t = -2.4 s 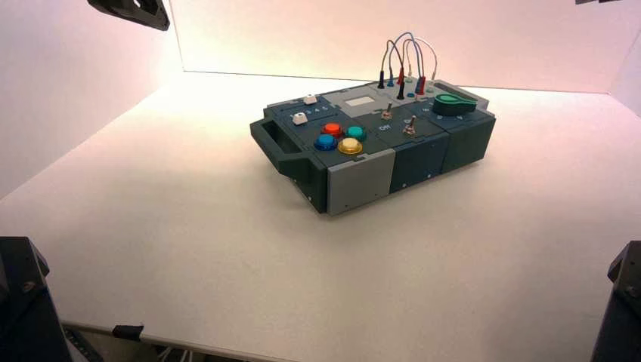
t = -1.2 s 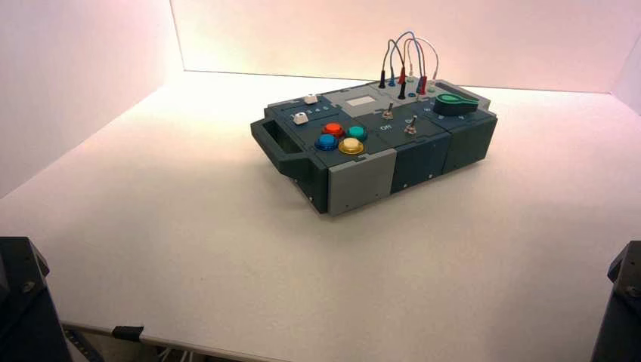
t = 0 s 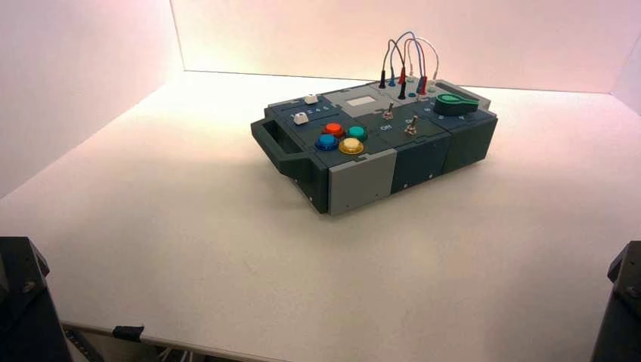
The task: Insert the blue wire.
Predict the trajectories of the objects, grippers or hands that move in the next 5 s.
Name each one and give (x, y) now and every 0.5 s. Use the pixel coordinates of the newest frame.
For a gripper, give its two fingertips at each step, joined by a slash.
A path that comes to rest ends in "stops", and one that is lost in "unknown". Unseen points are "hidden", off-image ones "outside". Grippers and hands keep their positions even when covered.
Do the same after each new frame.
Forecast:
robot's right gripper: outside outside (472, 16)/(509, 17) (441, 30)/(472, 33) (426, 48)/(460, 51) (414, 56)/(444, 59) (410, 64)/(440, 66) (407, 69)/(436, 71) (415, 70)/(428, 71) (424, 73)/(424, 73) (427, 56)/(427, 56)

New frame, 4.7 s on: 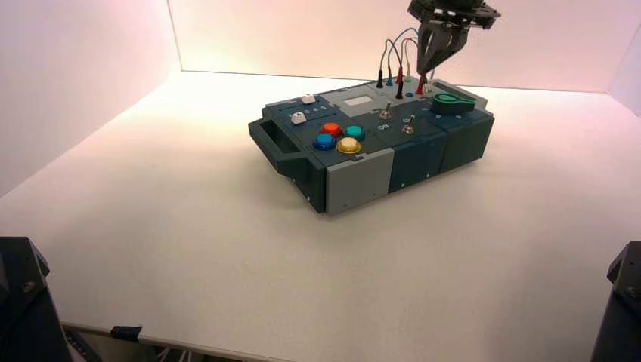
robot's right gripper: (424, 62)/(424, 62) (415, 58)/(415, 58) (413, 46)/(413, 46) (419, 47)/(420, 47) (418, 50)/(419, 50) (416, 55)/(416, 55) (410, 59)/(410, 59) (409, 62)/(409, 62) (409, 65)/(409, 65) (410, 65)/(410, 65) (412, 71)/(412, 71)

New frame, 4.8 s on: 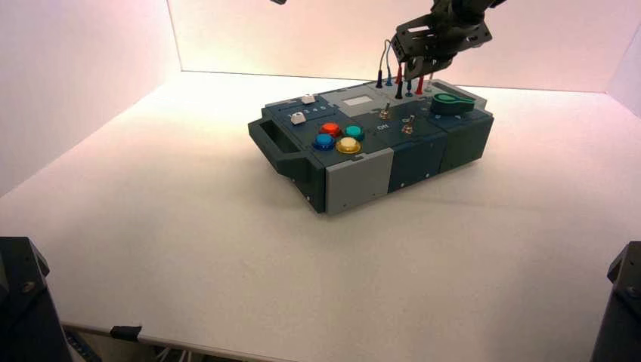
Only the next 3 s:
robot's right gripper: (411, 69)/(411, 69) (415, 72)/(415, 72) (414, 79)/(414, 79) (414, 82)/(414, 82) (407, 86)/(424, 83) (408, 59)/(425, 58) (453, 52)/(476, 46)

